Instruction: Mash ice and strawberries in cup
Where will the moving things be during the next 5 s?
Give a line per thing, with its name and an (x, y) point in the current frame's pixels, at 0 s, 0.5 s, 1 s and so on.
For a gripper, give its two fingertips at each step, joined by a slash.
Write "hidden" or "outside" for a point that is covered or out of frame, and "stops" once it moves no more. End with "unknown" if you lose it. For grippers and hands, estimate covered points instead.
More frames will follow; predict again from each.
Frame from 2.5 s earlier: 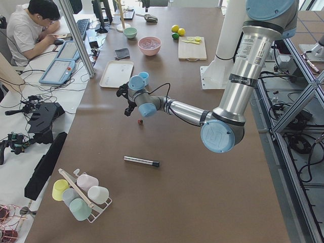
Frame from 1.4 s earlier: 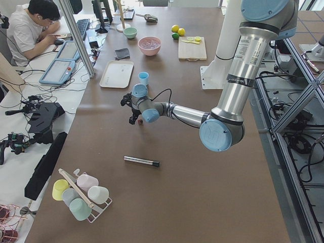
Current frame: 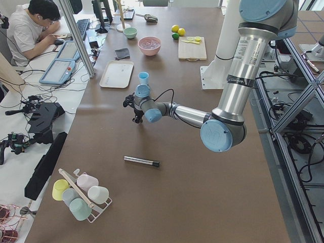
red strawberry: (140, 121) (139, 102) (140, 85) (143, 74) hidden hidden hidden hidden hidden hidden hidden
robot's left gripper: (137, 122)/(140, 119) (137, 104)/(139, 101) (138, 86)/(140, 83) (142, 75)/(144, 72) (140, 72)/(141, 69) (139, 75)/(140, 72) (140, 76)/(143, 71) (135, 83)/(139, 74) (124, 106)/(126, 95) (118, 138)/(121, 126) (117, 159)/(121, 146)
robot's right gripper: (159, 0)/outside (159, 1)/outside (161, 2)/outside (161, 2)/outside (161, 2)/outside (161, 2)/outside (162, 2)/outside (162, 3)/outside (163, 3)/(159, 0) (165, 6)/(162, 4) (165, 7)/(163, 5)

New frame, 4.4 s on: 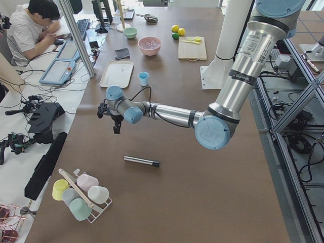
steel muddler with black tip: (142, 161) (142, 161) (142, 161) (142, 161) (142, 161) (142, 161) (142, 161) (142, 161) (142, 161) (137, 149) (126, 122)
robot's left gripper: (119, 132)/(121, 120) (117, 157)/(120, 144) (122, 167)/(126, 153) (125, 166)/(129, 152) (131, 162)/(135, 150) (132, 164)/(135, 152) (133, 164)/(135, 155) (133, 162)/(134, 157) (134, 163)/(135, 159) (132, 161)/(134, 157) (117, 141)/(118, 137)

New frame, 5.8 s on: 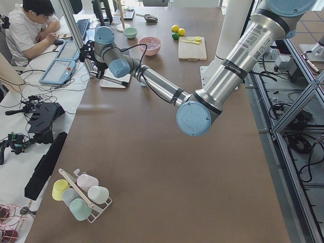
steel muddler with black tip: (109, 79) (118, 67) (127, 56) (131, 56) (133, 58) (136, 61) (139, 64) (139, 65) (140, 65) (139, 65) (137, 66)
robot's left gripper: (100, 79)/(102, 76) (108, 65)/(110, 61) (119, 53)/(121, 49) (127, 56)/(128, 53) (128, 57)/(130, 54) (130, 59)/(131, 56) (133, 62)/(135, 59) (135, 64)/(136, 61) (135, 62)/(136, 59) (132, 56)/(134, 54) (130, 61)/(132, 58)

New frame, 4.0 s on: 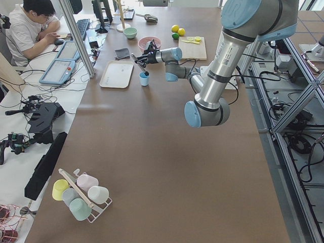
steel muddler with black tip: (140, 65) (139, 65) (137, 66) (136, 65) (133, 62) (131, 69) (129, 97) (127, 125) (134, 141) (145, 147) (147, 147)
robot's left gripper: (135, 62)/(136, 59) (132, 56)/(134, 54) (130, 61)/(132, 58) (131, 64)/(133, 61) (131, 63)/(133, 60) (122, 59)/(124, 56) (106, 86)/(107, 82) (111, 127)/(112, 123) (127, 142)/(127, 138) (137, 149)/(138, 145) (136, 150)/(137, 141)

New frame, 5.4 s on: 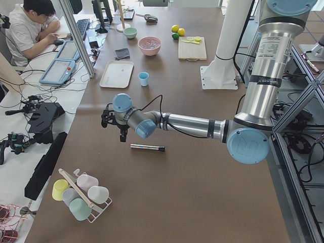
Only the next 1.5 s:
robot's left gripper: (124, 140)/(126, 125) (110, 124)/(114, 109) (116, 140)/(121, 124) (119, 148)/(124, 131)

